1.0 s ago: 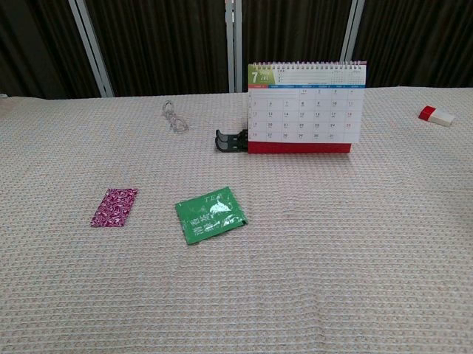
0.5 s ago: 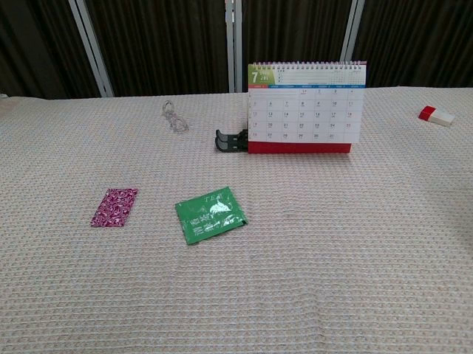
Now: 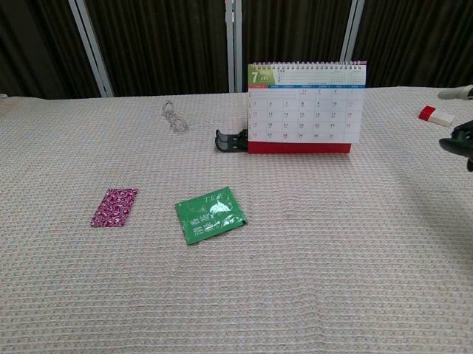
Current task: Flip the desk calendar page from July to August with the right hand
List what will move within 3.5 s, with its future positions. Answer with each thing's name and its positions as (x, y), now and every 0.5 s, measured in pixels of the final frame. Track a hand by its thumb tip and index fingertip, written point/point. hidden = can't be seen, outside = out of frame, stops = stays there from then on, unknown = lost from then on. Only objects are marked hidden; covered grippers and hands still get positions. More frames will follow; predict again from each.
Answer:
July desk calendar page: (305, 103) (305, 103) (305, 103) (305, 103) (312, 79) (307, 45) (304, 40) hidden
right robot hand: (438, 95)/(440, 142) (386, 134)/(382, 156) (365, 142)/(364, 159) (353, 138)/(354, 153) (334, 117)/(338, 133) (326, 61)/(327, 81) (331, 7)/(331, 28) (329, 26)/(331, 50)

